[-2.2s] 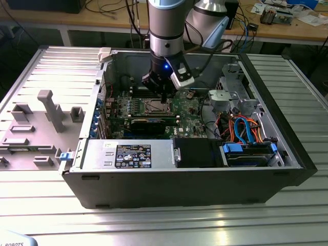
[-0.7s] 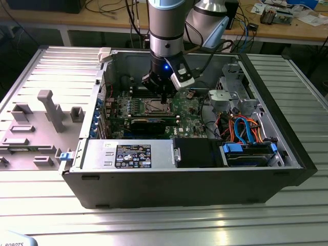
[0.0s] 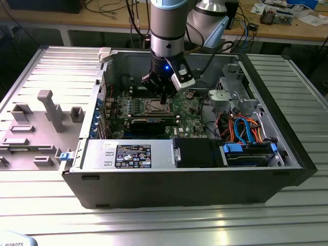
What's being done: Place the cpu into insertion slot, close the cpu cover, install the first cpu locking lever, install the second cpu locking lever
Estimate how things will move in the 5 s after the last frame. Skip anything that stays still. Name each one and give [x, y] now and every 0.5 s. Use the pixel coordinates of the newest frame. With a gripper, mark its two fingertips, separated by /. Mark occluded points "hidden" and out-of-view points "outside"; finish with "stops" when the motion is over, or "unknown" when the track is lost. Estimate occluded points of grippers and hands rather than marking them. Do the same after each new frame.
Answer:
gripper: [164, 102]/[163, 102] [164, 105]/[163, 105] [164, 107]/[163, 107] [164, 107]/[163, 107] [164, 107]/[163, 107] [164, 107]/[163, 107] [163, 107]/[163, 107] [160, 107]/[159, 107] [154, 108]/[154, 108] [152, 109]/[151, 109] [151, 110]/[151, 110]

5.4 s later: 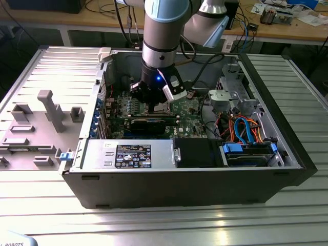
gripper: [151, 110]/[151, 110] [151, 110]/[151, 110] [151, 110]/[151, 110] [149, 110]/[148, 110] [149, 110]/[148, 110] [148, 110]/[148, 110] [147, 111]/[147, 111] [147, 112]/[146, 112] [145, 112]/[145, 112] stops

